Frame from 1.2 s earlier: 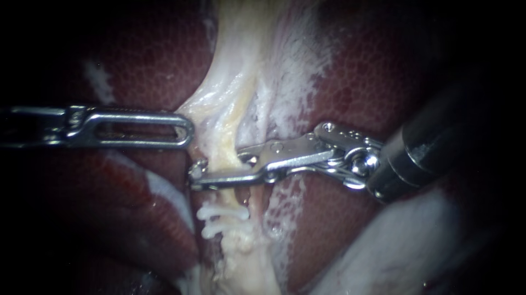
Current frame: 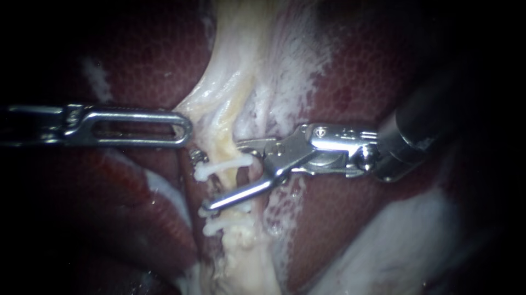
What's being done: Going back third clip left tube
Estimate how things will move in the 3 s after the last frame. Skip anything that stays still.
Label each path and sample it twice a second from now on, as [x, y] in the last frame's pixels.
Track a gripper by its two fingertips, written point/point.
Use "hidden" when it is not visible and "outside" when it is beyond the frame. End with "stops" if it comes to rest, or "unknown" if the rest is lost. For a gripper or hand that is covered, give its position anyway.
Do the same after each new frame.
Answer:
white surgical clip: [223, 167] [223, 169] [224, 171] [225, 172] [227, 172] [231, 173] [246, 173]
pale gallbladder neck and duct: [228, 115] [228, 115] [229, 115] [230, 115] [231, 115] [234, 116] [245, 119]
left gripper: [192, 129]/[187, 132] [192, 129]/[187, 131] [192, 128]/[187, 130] [194, 127]/[189, 130] [197, 128]/[192, 131] [202, 129]/[197, 132] [224, 138]/[218, 139]
right gripper: [192, 154]/[203, 212] [220, 144]/[232, 201] [253, 134]/[266, 190] [296, 129]/[307, 187] [315, 131]/[326, 190] [320, 131]/[330, 191] [326, 134]/[338, 194]

